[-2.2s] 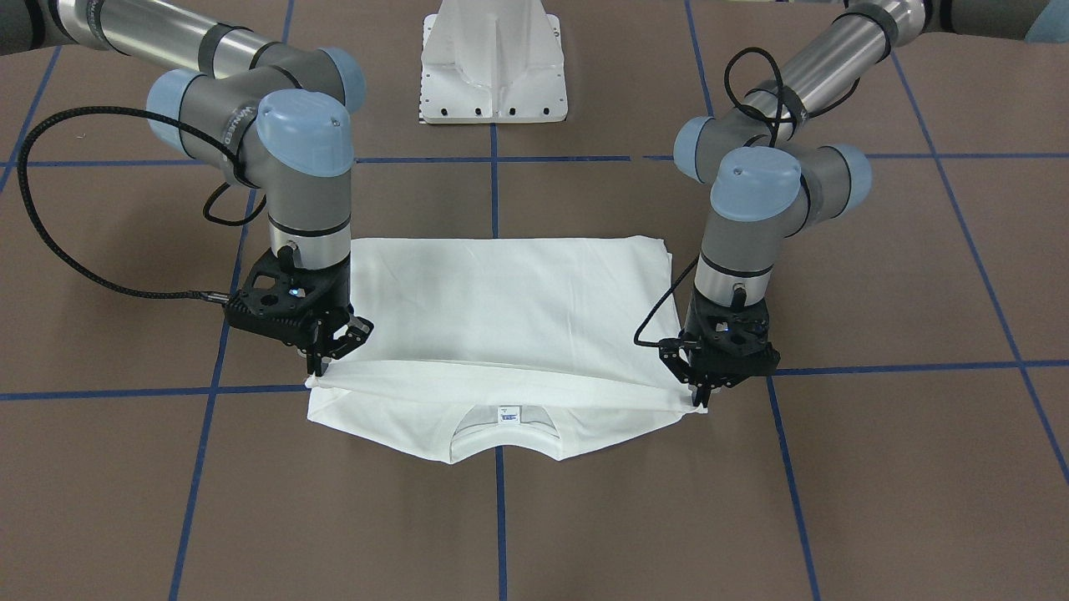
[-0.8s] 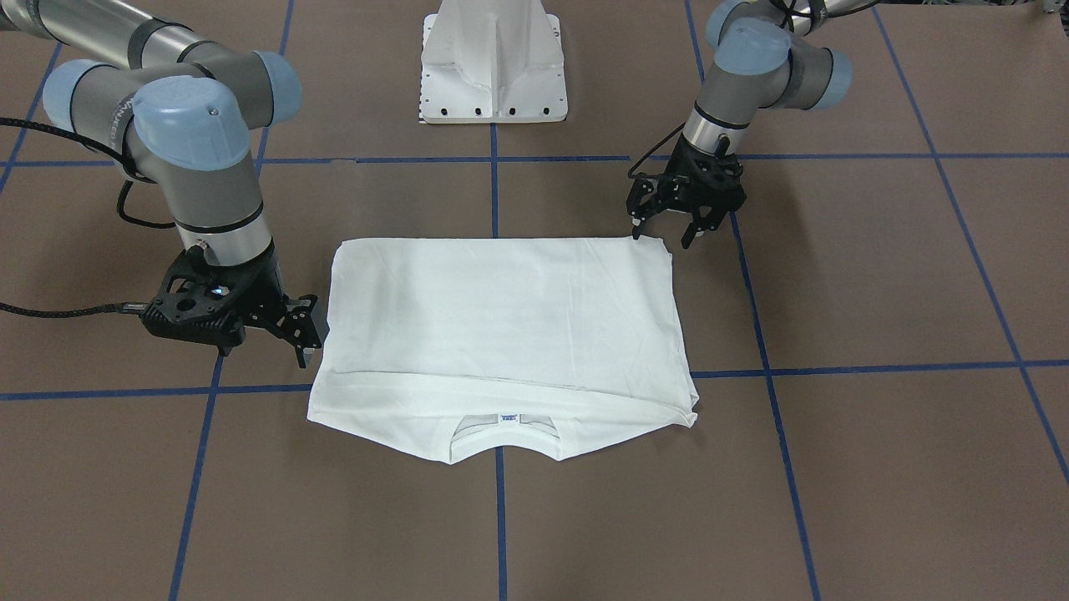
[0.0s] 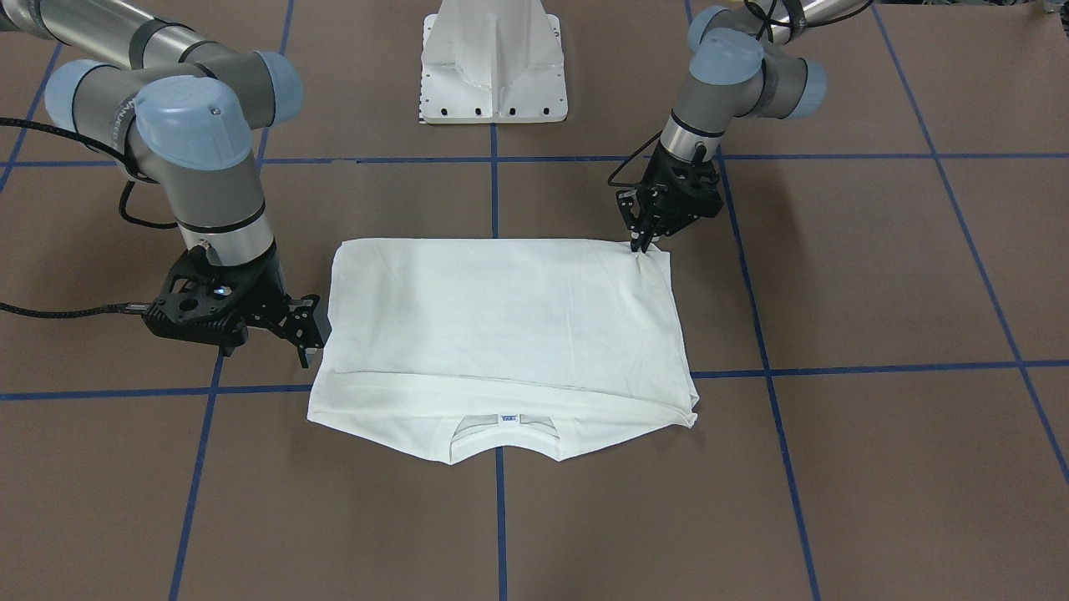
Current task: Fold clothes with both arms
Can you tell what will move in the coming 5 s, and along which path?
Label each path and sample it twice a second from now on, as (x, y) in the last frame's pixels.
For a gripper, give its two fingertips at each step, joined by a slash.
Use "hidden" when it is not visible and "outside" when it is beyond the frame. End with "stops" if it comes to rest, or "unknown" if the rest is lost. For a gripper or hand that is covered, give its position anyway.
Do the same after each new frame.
white T-shirt: (506, 341) (565, 350) (614, 369) (642, 411) (652, 426) (653, 427) (653, 427) (653, 427) (653, 427) (653, 427) (607, 398)
robot's left gripper: (643, 251)/(631, 249) (687, 270)/(686, 270) (805, 354)/(804, 354) (815, 490)/(813, 490) (814, 521)/(787, 516) (847, 476)/(772, 457) (852, 467)/(778, 449) (856, 459)/(783, 441) stops
robot's right gripper: (305, 363)/(234, 352) (306, 362)/(235, 352) (323, 351)/(252, 342) (375, 319)/(309, 310) (424, 303)/(362, 290) (496, 310)/(445, 288) (549, 325)/(503, 301) (552, 327)/(514, 310) (544, 324)/(508, 308) (532, 320)/(521, 315) (513, 302)/(510, 301)

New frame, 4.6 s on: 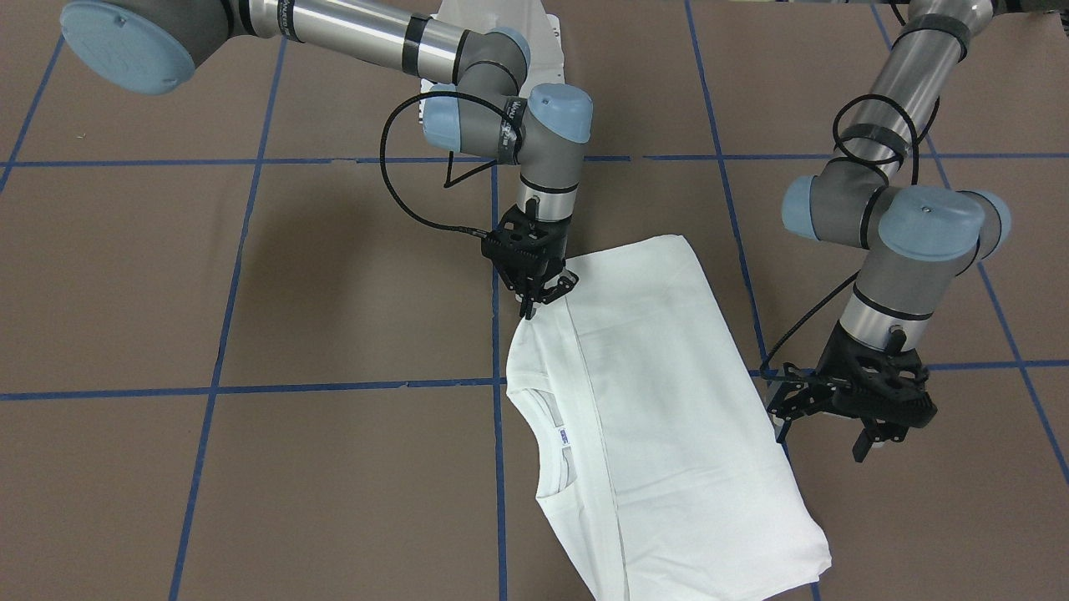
white T-shirt: (653, 427) (593, 390) (536, 350) (529, 344) (523, 339) stops
robot's right gripper: (528, 318)/(525, 317) (494, 290)/(492, 290) (428, 222)/(426, 222) (426, 210)/(408, 204) (454, 237)/(399, 222) (481, 292)/(424, 273) (480, 311)/(426, 290) (479, 311)/(426, 290) (469, 308)/(416, 287) (454, 304)/(401, 284) (411, 293)/(357, 272)

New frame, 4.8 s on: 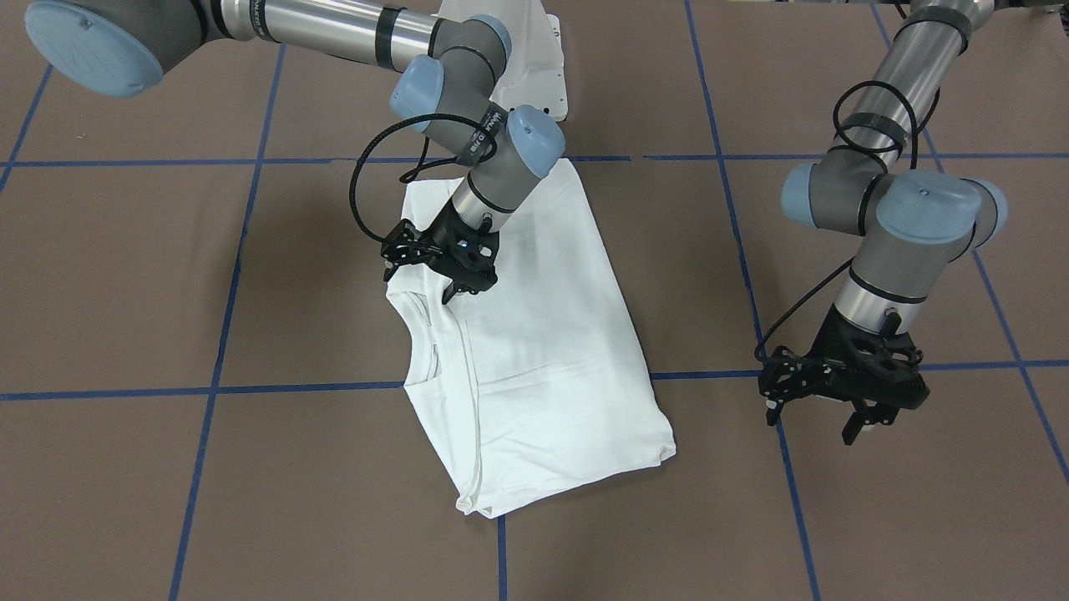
robot's right gripper: (439, 300)/(386, 279) (368, 290)/(313, 270) (397, 282)/(337, 265) (459, 259)/(403, 253) (451, 219)/(425, 221) (438, 203)/(430, 204) (437, 206)/(425, 208) (443, 210)/(418, 217) (446, 216)/(424, 222) (435, 211)/(434, 211) (400, 209)/(400, 209)

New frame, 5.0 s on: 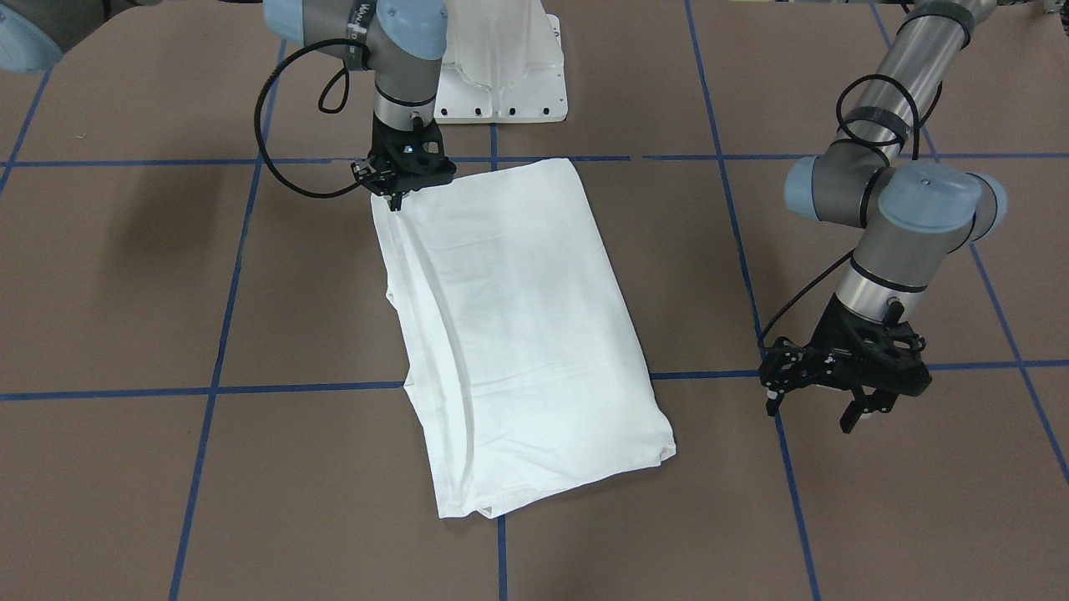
robot's left gripper: (841, 429)/(772, 413) (837, 426)/(769, 409) (802, 379)/(737, 354) (685, 249)/(632, 221) (618, 195)/(569, 184) (594, 169)/(546, 163) (584, 167)/(547, 164) (574, 170)/(547, 167) (559, 170)/(558, 170) (567, 174)/(566, 174) (573, 177)/(572, 177)
robot's right gripper: (397, 209)/(397, 209) (379, 202)/(370, 202) (393, 228)/(341, 227) (323, 230)/(262, 241) (295, 230)/(235, 242) (294, 231)/(234, 242) (295, 231)/(235, 242) (295, 231)/(235, 242) (292, 234)/(234, 243) (323, 233)/(275, 226) (416, 191)/(379, 172)

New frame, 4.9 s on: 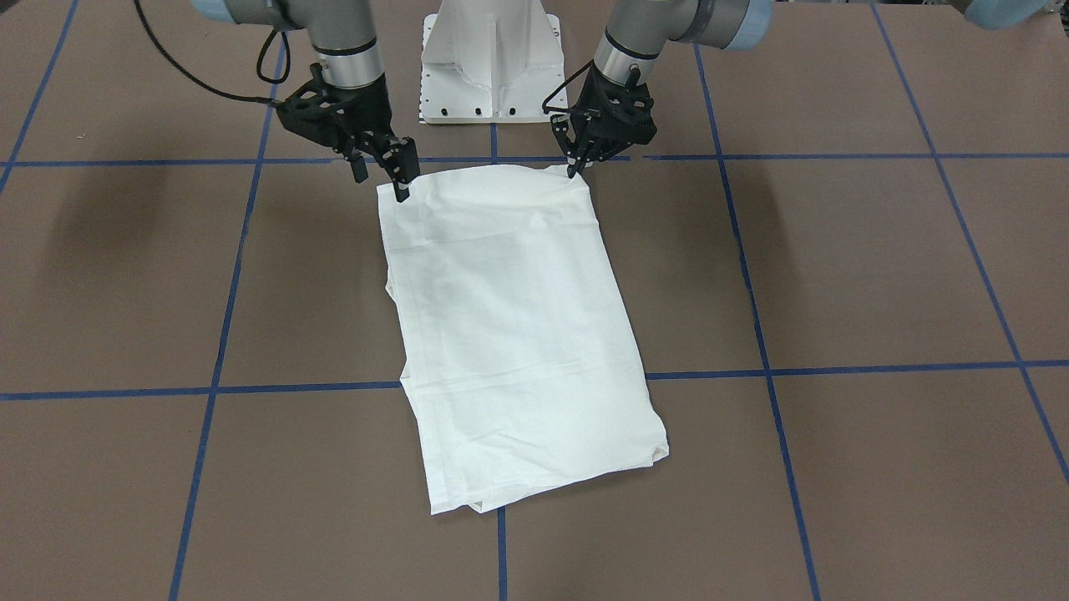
white T-shirt: (515, 337) (515, 337) (515, 337) (515, 337) (515, 337) (515, 337) (508, 317) (500, 289) (491, 260) (489, 267) (491, 298)
robot's left gripper: (573, 176)/(571, 176) (573, 177)/(572, 177) (573, 176)/(571, 176) (572, 175)/(571, 175) (572, 175)/(571, 175) (572, 175)/(571, 174) (570, 174)/(569, 173) (575, 138)/(574, 137) (581, 95)/(580, 94) (580, 165)/(579, 165) (603, 276)/(602, 276)
robot's right gripper: (401, 201)/(362, 184) (432, 182)/(401, 160) (439, 185)/(410, 160) (441, 194)/(413, 169) (441, 202)/(416, 180) (443, 206)/(424, 189) (431, 205)/(429, 203) (407, 158)/(404, 156) (402, 105)/(400, 103) (402, 167)/(398, 166) (417, 287)/(413, 285)

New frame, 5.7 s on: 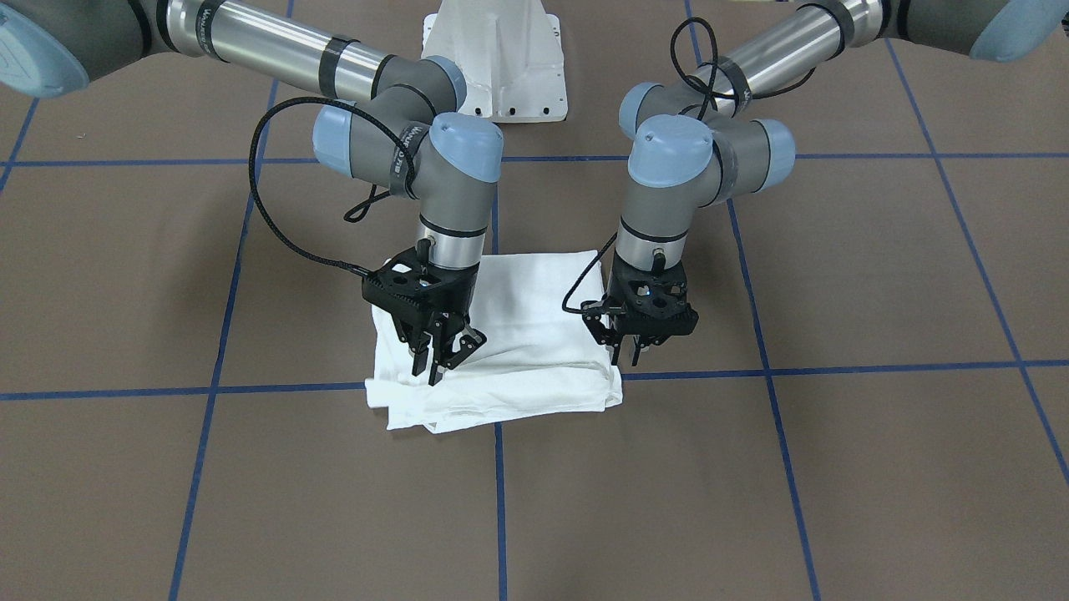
robot's left gripper: (627, 362)/(619, 361) (663, 357)/(601, 348) (725, 332)/(659, 314) (980, 301)/(904, 272) outside outside outside outside stops
robot's right gripper: (430, 382)/(422, 377) (473, 376)/(422, 351) (403, 385)/(339, 365) (99, 390)/(13, 395) outside outside outside outside outside outside outside

